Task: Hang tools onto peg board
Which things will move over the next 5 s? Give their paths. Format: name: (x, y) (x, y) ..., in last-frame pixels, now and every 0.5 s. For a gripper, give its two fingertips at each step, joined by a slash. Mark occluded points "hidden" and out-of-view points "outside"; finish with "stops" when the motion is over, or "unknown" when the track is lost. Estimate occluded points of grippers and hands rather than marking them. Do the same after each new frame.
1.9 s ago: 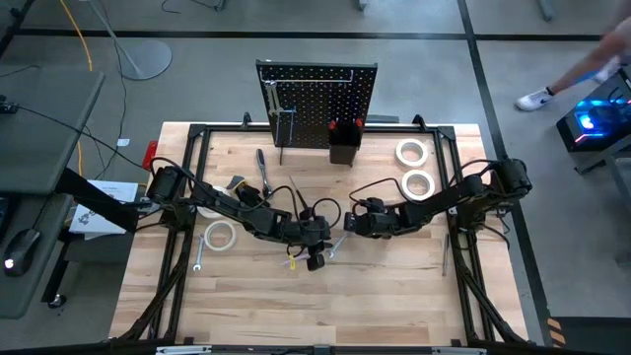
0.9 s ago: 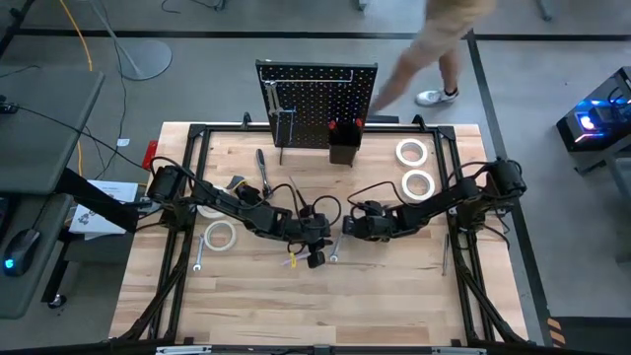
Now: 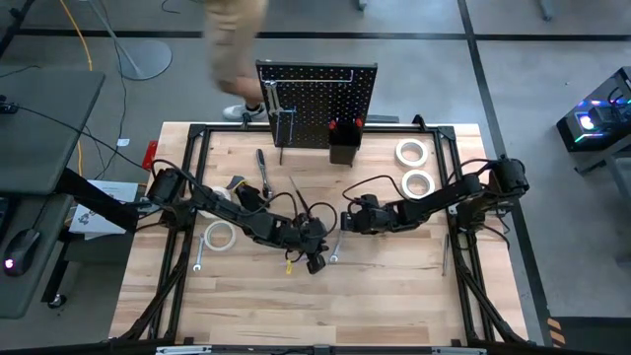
silver combination wrench: (339, 243) (338, 243) (338, 243) (336, 243) (336, 243) (335, 243) (335, 243) (337, 244) (335, 235) (333, 224) (333, 220)
robot's left gripper: (326, 243)/(328, 247) (326, 242)/(328, 247) (328, 242)/(330, 247) (329, 251)/(331, 256) (327, 250)/(334, 255) (332, 256)/(340, 258) (333, 257)/(341, 260) (322, 250)/(328, 257) (295, 209)/(303, 219) stops
robot's right gripper: (345, 224)/(345, 224) (344, 225)/(344, 225) (341, 226)/(341, 226) (343, 228)/(343, 228) (341, 228)/(341, 228) (339, 227)/(339, 227) (340, 230)/(340, 230) (340, 232)/(340, 232) (345, 232)/(345, 232) (336, 204)/(336, 204) (331, 210)/(331, 210)

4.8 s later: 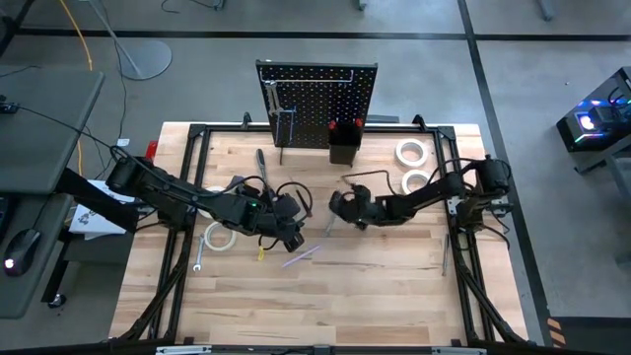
robot's left gripper: (295, 211)/(302, 222) (295, 213)/(303, 223) (296, 212)/(305, 221) (299, 212)/(307, 221) (298, 212)/(307, 221) (298, 205)/(307, 215) (316, 219)/(321, 231) (312, 219)/(320, 230) (312, 231)/(320, 240) (315, 239)/(320, 245) (322, 246)/(322, 247)
robot's right gripper: (331, 208)/(331, 208) (343, 209)/(343, 209) (340, 206)/(340, 206) (338, 205)/(338, 205) (341, 207)/(341, 207) (344, 215)/(344, 215) (341, 217)/(341, 217) stops

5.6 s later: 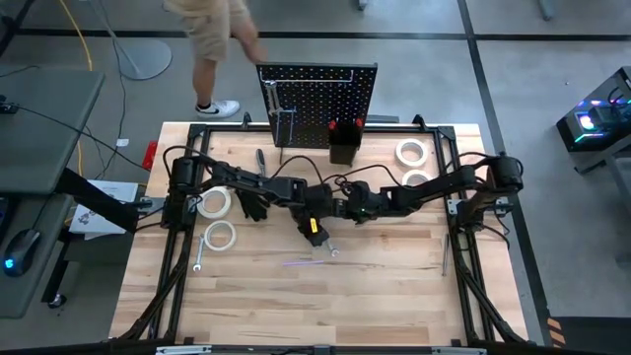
robot's left gripper: (319, 245)/(319, 245) (305, 234)/(305, 234) (322, 231)/(322, 232) (323, 224)/(323, 224) (321, 225)/(321, 225) (319, 225)/(319, 225) (318, 229)/(318, 229) (322, 228)/(322, 228) (322, 226)/(322, 226) (324, 222)/(324, 222) (326, 221)/(326, 221)
robot's right gripper: (336, 211)/(338, 212) (334, 224)/(338, 222) (345, 235)/(345, 235) (350, 249)/(350, 249) (351, 249)/(351, 249) (351, 249)/(351, 249) (351, 252)/(351, 252) (344, 250)/(353, 247) (338, 256)/(347, 253) (339, 249)/(345, 248) (339, 249)/(339, 249)

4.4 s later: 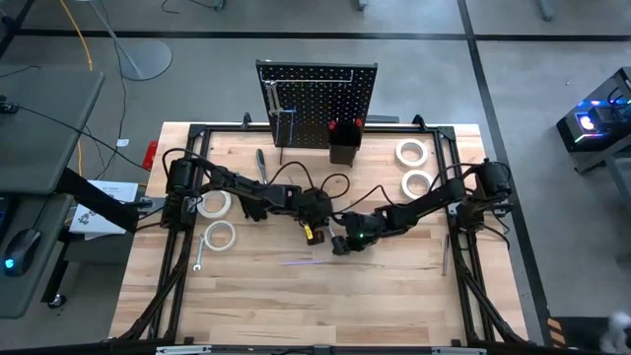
robot's left gripper: (323, 223)/(323, 223) (325, 221)/(325, 221) (324, 221)/(324, 221) (325, 232)/(325, 232) (328, 229)/(328, 229) (330, 226)/(330, 226) (331, 226)/(331, 226) (332, 225)/(332, 225) (333, 225)/(333, 225) (332, 222)/(332, 222) (316, 213)/(316, 213)
robot's right gripper: (337, 251)/(344, 249) (339, 248)/(339, 248) (340, 251)/(340, 251) (346, 244)/(346, 244) (347, 252)/(351, 248) (356, 236)/(360, 227) (358, 240)/(360, 227) (361, 241)/(363, 228) (363, 231)/(363, 230) (365, 234)/(365, 234) (353, 235)/(353, 235)

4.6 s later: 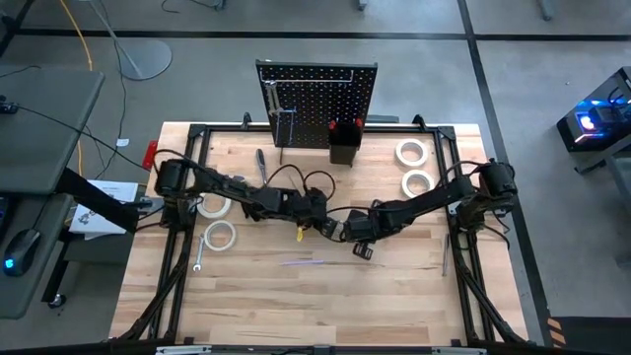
silver combination wrench: (343, 235) (330, 224) (317, 213) (305, 207) (296, 206) (297, 206) (306, 212) (315, 218) (330, 233) (349, 243) (333, 202)
robot's left gripper: (327, 220)/(327, 220) (313, 211)/(313, 211) (305, 193)/(305, 193) (319, 166)/(319, 166) (327, 145)/(327, 145) (329, 134)/(329, 134) (336, 151)/(336, 151) (336, 182)/(336, 182) (340, 194)/(340, 194) (341, 181)/(341, 181) (305, 161)/(305, 161)
robot's right gripper: (365, 233)/(365, 233) (346, 232)/(346, 232) (318, 219)/(318, 219) (309, 220)/(309, 220) (308, 222)/(308, 222) (297, 227)/(297, 227) (308, 227)/(308, 227) (328, 236)/(328, 236) (349, 242)/(349, 242) (366, 243)/(366, 243) (353, 209)/(353, 209)

